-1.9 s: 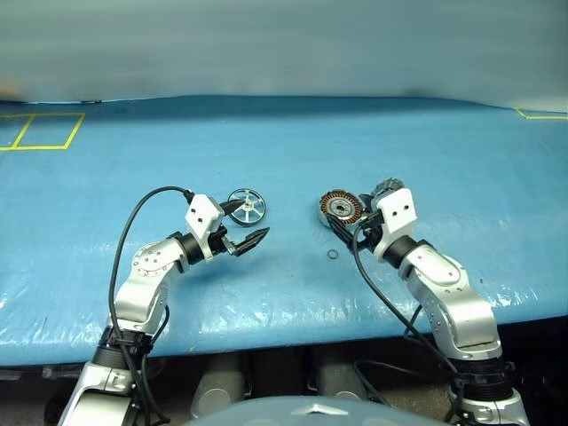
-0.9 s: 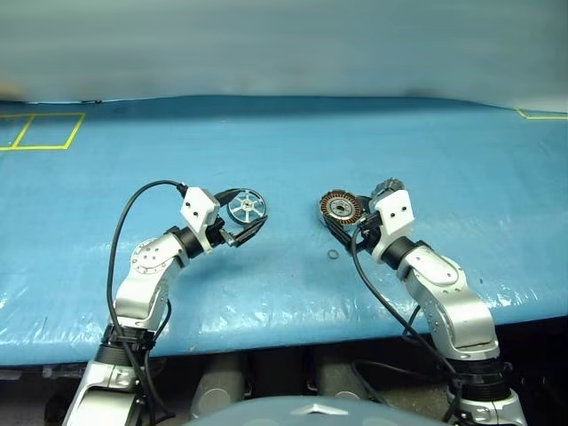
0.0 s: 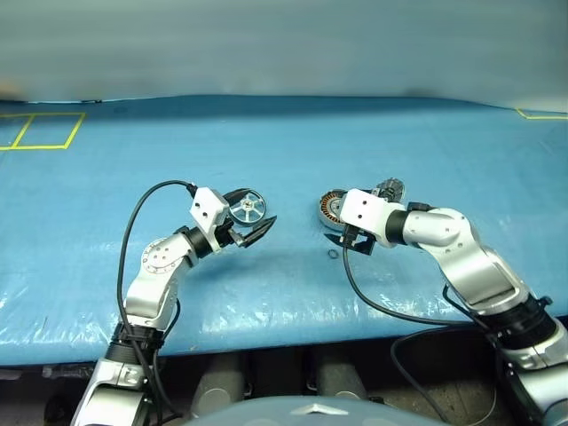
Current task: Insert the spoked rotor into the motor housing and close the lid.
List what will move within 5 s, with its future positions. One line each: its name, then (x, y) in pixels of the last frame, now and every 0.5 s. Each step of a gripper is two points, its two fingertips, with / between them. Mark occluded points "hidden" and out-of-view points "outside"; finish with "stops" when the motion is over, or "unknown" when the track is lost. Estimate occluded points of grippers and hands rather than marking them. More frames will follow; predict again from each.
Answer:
motor housing with copper coils: (341, 209) (341, 209) (341, 209) (341, 209) (335, 212) (301, 224) (284, 245) (276, 250) stops
round grey motor lid: (387, 195) (387, 195) (387, 195) (387, 195) (382, 198) (337, 198) (315, 212) (301, 211) stops
left gripper: (250, 189)/(277, 216) (256, 201)/(282, 225) (258, 205)/(285, 229) (253, 205)/(280, 228) (248, 204)/(275, 228) (230, 196)/(257, 221) (225, 197)/(254, 222) (224, 197)/(252, 222) (224, 197)/(252, 222) (231, 201)/(258, 228) (245, 210)/(268, 241)
right gripper: (324, 234)/(341, 199) (333, 229)/(346, 199) (336, 240)/(347, 209) (331, 233)/(342, 208) (334, 231)/(337, 210) (313, 237)/(300, 224) (299, 256)/(285, 245) (295, 259)/(277, 247) (302, 255)/(280, 236) (313, 251)/(302, 229) (317, 255)/(334, 237)

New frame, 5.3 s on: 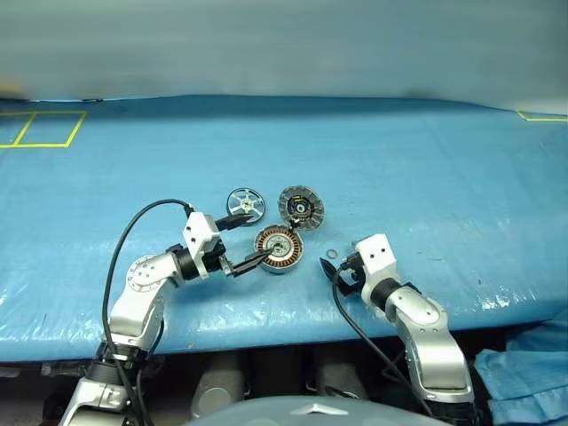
small metal washer: (333, 254) (333, 254) (330, 256) (313, 258) (294, 250) (279, 243) stops
left gripper: (253, 216)/(273, 249) (253, 218)/(274, 252) (251, 220)/(272, 254) (247, 224)/(267, 257) (245, 227)/(266, 260) stops
right gripper: (319, 257)/(353, 242) (320, 258)/(347, 247) (322, 258)/(333, 251) (307, 261)/(314, 251) (289, 253)/(296, 243) (274, 246)/(281, 237) (274, 247)/(281, 238) (274, 247)/(280, 239) (274, 246)/(279, 238) stops

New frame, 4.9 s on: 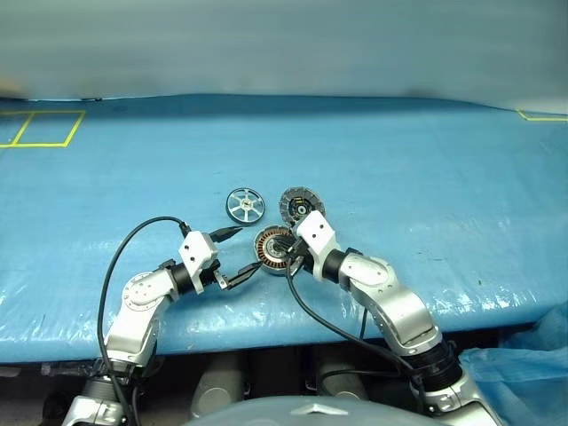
left gripper: (243, 227)/(263, 262) (242, 228)/(262, 262) (241, 229)/(262, 262) (240, 229)/(262, 262) (240, 229)/(262, 262) (240, 229)/(262, 262) (240, 229)/(261, 262) (239, 230)/(261, 262) (237, 218)/(256, 247) (233, 185)/(245, 207) (236, 187)/(241, 214)

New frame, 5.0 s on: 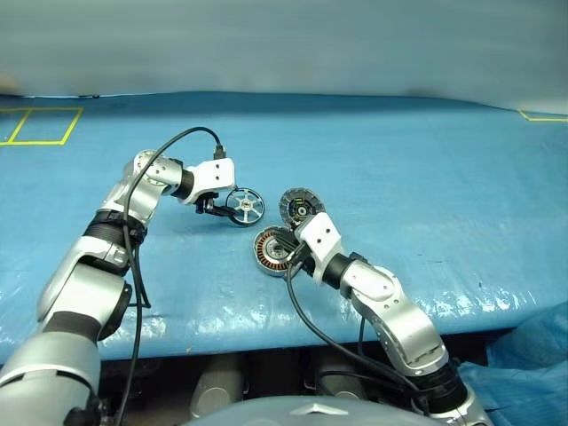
spoked rotor: (246, 207) (237, 208) (235, 209) (235, 210) (238, 213) (254, 220) (270, 234) (272, 237) (273, 240) (275, 244) (276, 247)
left gripper: (236, 187)/(241, 214) (240, 197)/(240, 216) (237, 199)/(237, 216) (235, 201)/(236, 216) (238, 203)/(237, 218) (254, 210)/(249, 227) (270, 222)/(262, 240) (271, 226)/(265, 243) (272, 219)/(265, 242) (274, 207)/(266, 241) (269, 204)/(266, 244)
right gripper: (272, 234)/(275, 232) (275, 234)/(278, 232) (285, 238)/(287, 235) (298, 240)/(300, 238) (308, 242)/(311, 240) (313, 247)/(316, 245) (316, 252)/(319, 250) (316, 252)/(319, 250) (315, 251)/(318, 248) (315, 249)/(317, 246) (317, 241)/(320, 239)

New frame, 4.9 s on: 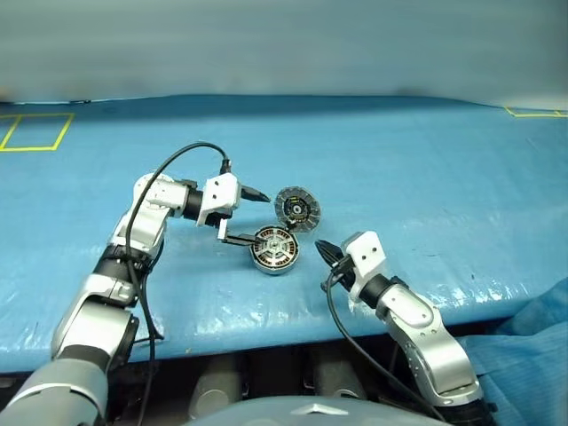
round grey motor lid: (299, 209) (299, 209) (299, 209) (295, 211) (281, 235) (275, 245) stops
left gripper: (271, 201)/(265, 241) (260, 219)/(271, 258) (243, 233)/(258, 267) (237, 230)/(254, 263) (226, 222)/(245, 253) (230, 221)/(249, 253) (240, 223)/(258, 256) (248, 224)/(265, 258) (246, 224)/(264, 258) (246, 227)/(264, 261) (245, 232)/(263, 266)
right gripper: (315, 242)/(318, 240) (327, 238)/(330, 235) (341, 221)/(346, 211) (302, 191)/(307, 188) (272, 222)/(276, 218) (266, 242)/(274, 234) (267, 244)/(282, 228) (264, 248)/(286, 226) (264, 251)/(284, 229) (260, 256)/(283, 228) (257, 253)/(280, 228)

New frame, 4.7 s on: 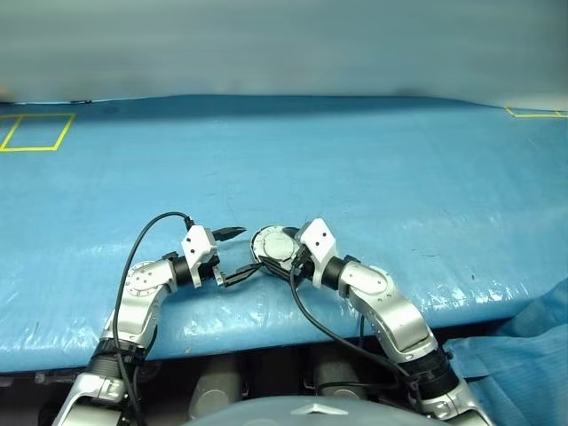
left gripper: (247, 229)/(264, 264) (244, 233)/(262, 268) (241, 238)/(260, 272) (239, 236)/(257, 270) (237, 237)/(255, 270) (237, 237)/(255, 270) (236, 238)/(255, 271) (240, 236)/(253, 258) (250, 237)/(253, 242) (257, 239)/(258, 241) (258, 240)/(259, 243)
right gripper: (258, 256)/(282, 229) (256, 251)/(279, 228) (255, 245)/(276, 226) (254, 245)/(275, 226) (255, 245)/(276, 226) (255, 246)/(275, 226) (255, 248)/(274, 226) (254, 247)/(275, 226) (255, 248)/(275, 227) (256, 248)/(277, 227) (264, 240)/(290, 215)

